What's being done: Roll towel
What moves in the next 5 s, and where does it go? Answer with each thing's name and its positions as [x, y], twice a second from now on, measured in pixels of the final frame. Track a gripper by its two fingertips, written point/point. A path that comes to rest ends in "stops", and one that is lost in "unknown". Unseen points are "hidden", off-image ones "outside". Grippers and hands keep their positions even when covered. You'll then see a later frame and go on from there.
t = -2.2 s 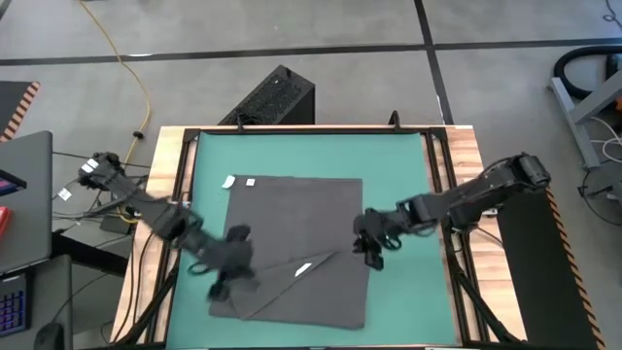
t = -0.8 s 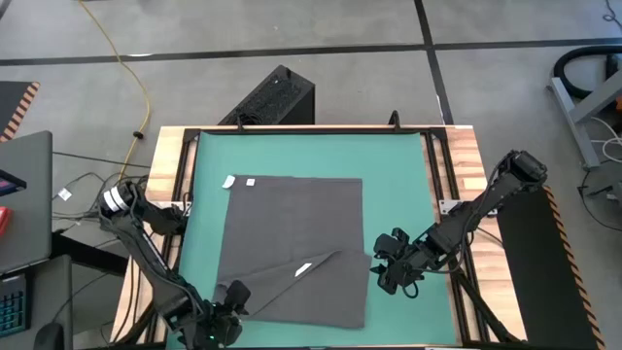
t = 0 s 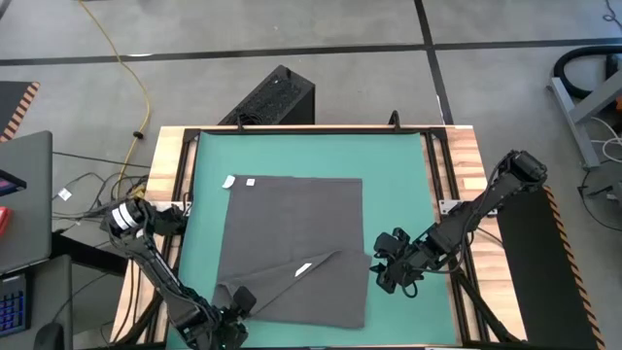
robot's left gripper: [252, 315]/[243, 327] [250, 316]/[241, 327] [252, 317]/[242, 327] [252, 313]/[243, 323] [250, 314]/[245, 320] [247, 316]/[246, 318] [248, 305]/[247, 306] [247, 311]/[246, 313] [250, 307]/[250, 309] [253, 304]/[253, 306] [254, 302]/[254, 302]
robot's right gripper: [369, 271]/[374, 258] [369, 271]/[374, 258] [369, 271]/[374, 258] [369, 271]/[374, 259] [369, 271]/[374, 259] [367, 272]/[372, 260] [364, 269]/[368, 255] [360, 271]/[366, 259] [359, 273]/[364, 260] [362, 271]/[364, 267] [365, 268]/[366, 267]

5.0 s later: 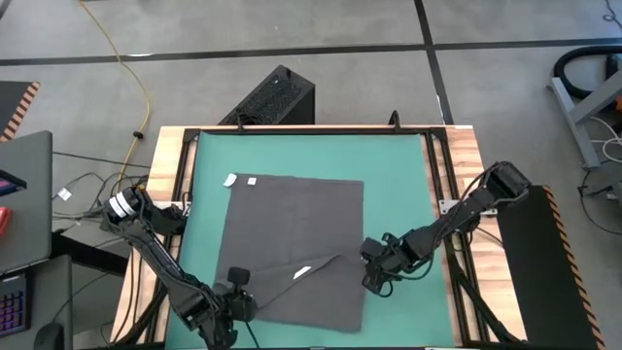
dark gray towel: [291, 253] [291, 251] [292, 240] [291, 232] stops
robot's left gripper: [254, 302]/[254, 302] [255, 284]/[255, 284] [251, 227]/[251, 227] [243, 202]/[243, 202] [247, 196]/[247, 196] [247, 192]/[247, 192] [247, 188]/[247, 188] [245, 182]/[245, 182] [243, 175]/[244, 175] [245, 169]/[245, 170] [242, 176]/[246, 180]
robot's right gripper: [365, 268]/[366, 267] [354, 253]/[355, 252] [354, 219]/[355, 217] [358, 197]/[358, 196] [360, 191]/[361, 190] [360, 191]/[361, 189] [357, 186]/[359, 183] stops

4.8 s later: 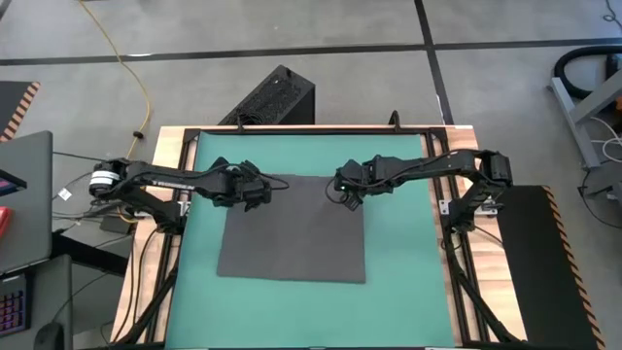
robot's left gripper: [244, 174]/[246, 176] [240, 176]/[245, 181] [285, 183]/[287, 188] [299, 173]/[300, 178] [309, 173]/[309, 178] [303, 171]/[302, 176] [303, 178]/[302, 183] [303, 177]/[303, 181] [302, 178]/[302, 183] [304, 176]/[304, 176] [298, 173]/[298, 173]
robot's right gripper: [356, 184]/[359, 180] [355, 184]/[362, 176] [349, 197]/[352, 186] [362, 207]/[364, 196] [375, 214]/[378, 203] [373, 209]/[378, 199] stops

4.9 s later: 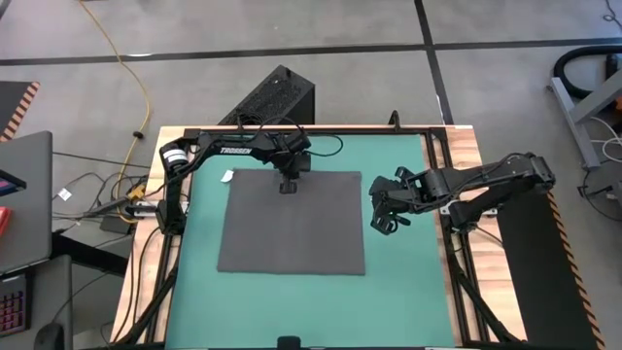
robot's left gripper: [298, 175]/[298, 175] [295, 169]/[295, 170] [294, 160]/[295, 169] [270, 194]/[269, 201] [278, 236]/[278, 241] [267, 243]/[267, 243] [269, 255]/[269, 255] [269, 264]/[269, 264] [268, 270]/[268, 270] [273, 287]/[273, 287] [262, 277]/[262, 277]
robot's right gripper: [372, 206]/[378, 196] [364, 206]/[370, 196] [352, 214]/[357, 201] [343, 232]/[343, 217] [335, 261]/[334, 250] [319, 258]/[319, 257] [326, 254]/[326, 254] [334, 262]/[334, 262] [347, 263]/[347, 263] stops

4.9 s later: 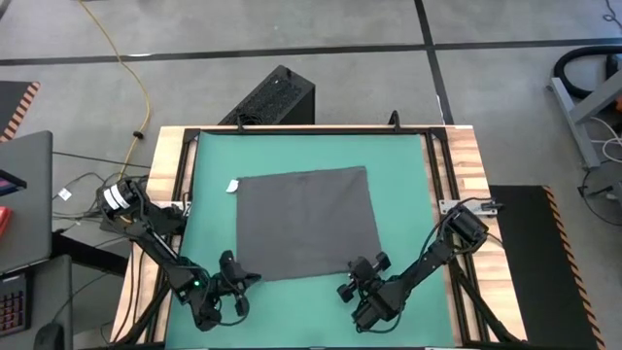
robot's left gripper: [262, 278]/[262, 278] [261, 279]/[261, 279] [258, 284]/[258, 284] [258, 287]/[258, 287] [258, 287]/[258, 287] [257, 286]/[257, 286] [256, 287]/[256, 287] [264, 277]/[264, 277] [299, 277]/[299, 277] [314, 278]/[314, 278] [315, 277]/[315, 277]
robot's right gripper: [349, 264]/[350, 263] [345, 267]/[349, 264] [356, 275]/[361, 270] [378, 287]/[383, 276] [367, 281]/[369, 268] [375, 268]/[376, 264] [381, 270]/[381, 267] [379, 272]/[380, 269] [368, 272]/[370, 269] [382, 275]/[397, 270] [381, 274]/[399, 273]

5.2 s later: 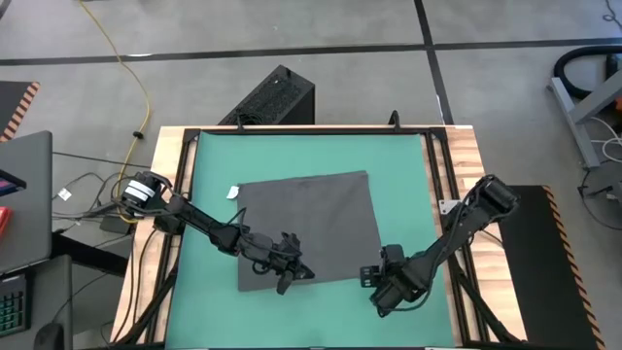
robot's left gripper: [314, 276]/[314, 276] [313, 273]/[313, 273] [307, 277]/[307, 277] [306, 286]/[306, 286] [305, 284]/[305, 284] [306, 284]/[306, 284] [309, 283]/[309, 283] [312, 273]/[312, 273] [313, 276]/[313, 276] [311, 278]/[311, 278] [317, 286]/[317, 286]
robot's right gripper: [375, 275]/[392, 275] [372, 268]/[389, 267] [373, 268]/[390, 267] [371, 273]/[387, 272] [378, 273]/[382, 273] [372, 274]/[372, 274] [375, 268]/[375, 267] [374, 268]/[375, 267] [374, 267]/[375, 267] [374, 268]/[375, 268] [364, 268]/[365, 268]

